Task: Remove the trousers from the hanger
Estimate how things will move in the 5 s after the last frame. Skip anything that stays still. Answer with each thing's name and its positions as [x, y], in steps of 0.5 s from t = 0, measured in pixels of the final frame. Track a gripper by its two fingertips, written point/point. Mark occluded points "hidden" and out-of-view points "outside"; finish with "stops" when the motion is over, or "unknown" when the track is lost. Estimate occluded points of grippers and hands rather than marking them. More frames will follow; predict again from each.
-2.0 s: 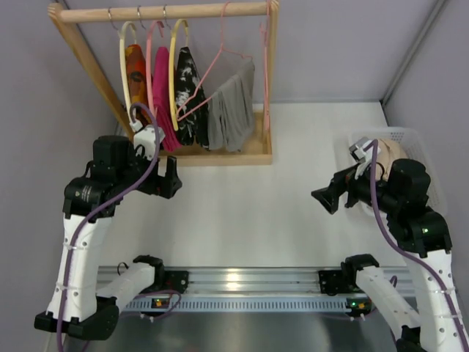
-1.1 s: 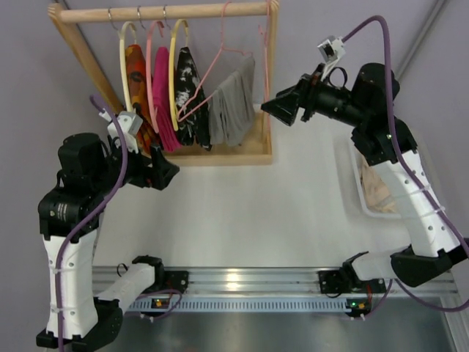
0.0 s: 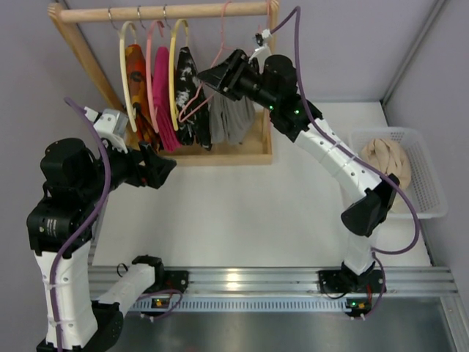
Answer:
grey trousers: [232, 105] [234, 101] [234, 87] [235, 86] [236, 101] [228, 112] [221, 126] [222, 140] [224, 148] [224, 143] [228, 143]
pink wire trouser hanger: [217, 70] [217, 70] [215, 68] [217, 75] [221, 97] [216, 118] [212, 132] [212, 140] stops
robot's left gripper: [147, 153]/[174, 163] [149, 154]/[176, 163] [152, 152]/[178, 161] [158, 142]/[182, 151] [175, 126]/[190, 135] [200, 120]/[206, 124] [217, 125]/[220, 127] [222, 126]/[222, 126] stops
robot's right gripper: [197, 75]/[205, 81] [195, 75]/[197, 76] [196, 75]/[196, 75] [198, 84]/[198, 84] [208, 117]/[208, 117] [207, 142]/[207, 142] [202, 155]/[202, 155] [206, 162]/[208, 158] [238, 177]/[251, 154] [230, 175]/[247, 152] [222, 184]/[235, 156]

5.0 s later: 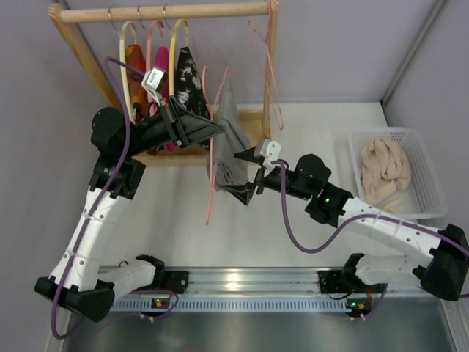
grey trousers: [229, 143] [227, 142] [229, 143] [232, 149] [238, 158] [249, 154] [292, 142] [375, 159] [424, 181] [400, 170] [395, 171]
pink wire trouser hanger: [214, 141] [214, 141] [215, 141] [216, 144] [219, 151] [219, 158] [218, 165] stops
robot's left gripper: [225, 127]/[225, 127] [225, 127]/[225, 127] [225, 128]/[225, 128] [227, 131]/[227, 131] [229, 142]/[229, 142] [230, 151]/[230, 151] [229, 159]/[229, 159] [228, 161]/[228, 162] [229, 156]/[229, 156] stops
robot's right gripper: [222, 184]/[234, 156] [218, 184]/[231, 155] [224, 160]/[227, 156] [230, 152]/[230, 152] [245, 133]/[245, 133] [261, 113]/[261, 113] [303, 84]/[303, 84] [466, 82]/[466, 82] outside [449, 117]/[449, 117] [431, 136]/[431, 136]

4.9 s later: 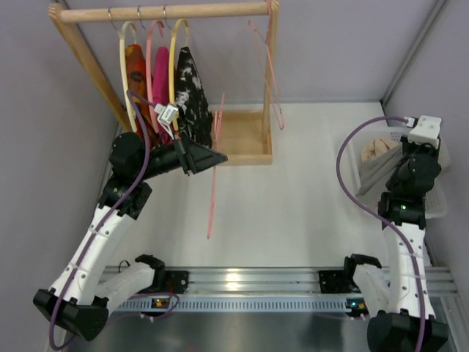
grey trousers: [397, 170] [388, 173] [386, 165] stops
pink wire trouser hanger: [215, 163] [217, 162] [218, 161] [217, 157] [217, 142] [221, 136] [220, 131] [221, 122] [231, 108] [236, 78] [245, 64]
robot's left gripper: [227, 157]/[227, 157] [228, 156]/[228, 156] [229, 156]/[229, 156] [228, 155]/[228, 155] [227, 137]/[227, 137] [231, 127]/[232, 127] [230, 122]/[230, 122] [228, 118]/[231, 119] [219, 121]/[230, 129] [209, 128]/[222, 141] [208, 131]/[222, 144]
robot's right gripper: [436, 135]/[436, 135] [402, 128]/[402, 128] [381, 127]/[394, 128] [391, 122]/[421, 125] [320, 116]/[341, 105] [231, 146]/[243, 135] [210, 161]/[216, 156] [218, 158]/[218, 158] [227, 142]/[227, 142] [230, 103]/[230, 103] [238, 83]/[238, 83]

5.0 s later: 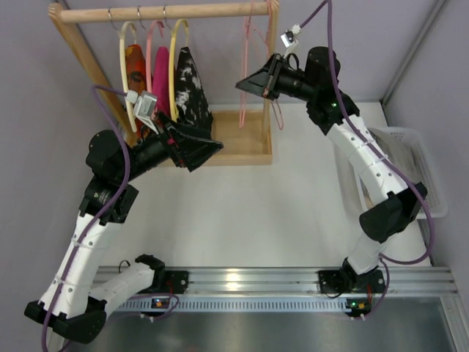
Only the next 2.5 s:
pink wire trouser hanger: [245, 63] [254, 60] [258, 63] [259, 64] [262, 63] [264, 64]
robot's left gripper: [209, 131]/[222, 145] [208, 132]/[222, 144] [208, 134]/[222, 146] [204, 142]/[220, 154] [197, 162]/[216, 174] [176, 181]/[198, 196]
robot's right gripper: [237, 84]/[237, 84] [243, 82]/[243, 82] [241, 87]/[251, 96] [250, 96]/[266, 103] [272, 126]/[292, 125] [295, 163]/[318, 149]

